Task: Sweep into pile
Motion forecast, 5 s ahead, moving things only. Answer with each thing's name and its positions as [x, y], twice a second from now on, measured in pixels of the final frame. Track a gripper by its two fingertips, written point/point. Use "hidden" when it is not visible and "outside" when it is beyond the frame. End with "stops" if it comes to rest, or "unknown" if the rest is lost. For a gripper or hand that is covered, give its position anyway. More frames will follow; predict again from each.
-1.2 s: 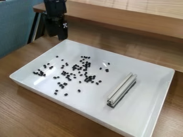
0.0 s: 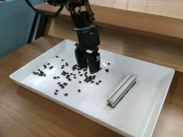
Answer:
silver aluminum bar: [122, 90] [122, 90] [122, 90] [122, 90] [122, 90] [120, 90] [110, 86] [94, 77] [86, 67] [80, 64] [72, 64]
black beans: [73, 73] [73, 73] [73, 73] [73, 73] [73, 73] [73, 73] [72, 73] [71, 72] [69, 70] [67, 69] [63, 69]
black robot gripper: [83, 68]/[95, 73] [98, 78]/[111, 84] [111, 83]/[127, 89] [114, 85]/[131, 92] [111, 91]/[126, 97] [114, 91]/[123, 97] [103, 88]/[113, 93] [87, 78]/[96, 83] [80, 68]/[89, 73] [75, 65]/[83, 69] [67, 65]/[76, 69]

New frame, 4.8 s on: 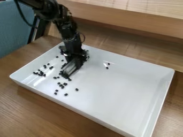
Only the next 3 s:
silver aluminum bar: [76, 63] [68, 65] [63, 64] [57, 64] [56, 64] [57, 64] [58, 64]
black beans: [65, 68] [62, 69] [60, 69] [58, 69] stops
black robot gripper: [70, 64]/[79, 68] [62, 66]/[72, 70] [57, 65]/[66, 70] [52, 64]/[61, 69] [50, 64]/[63, 70] [51, 58]/[65, 64] [53, 50]/[66, 54]

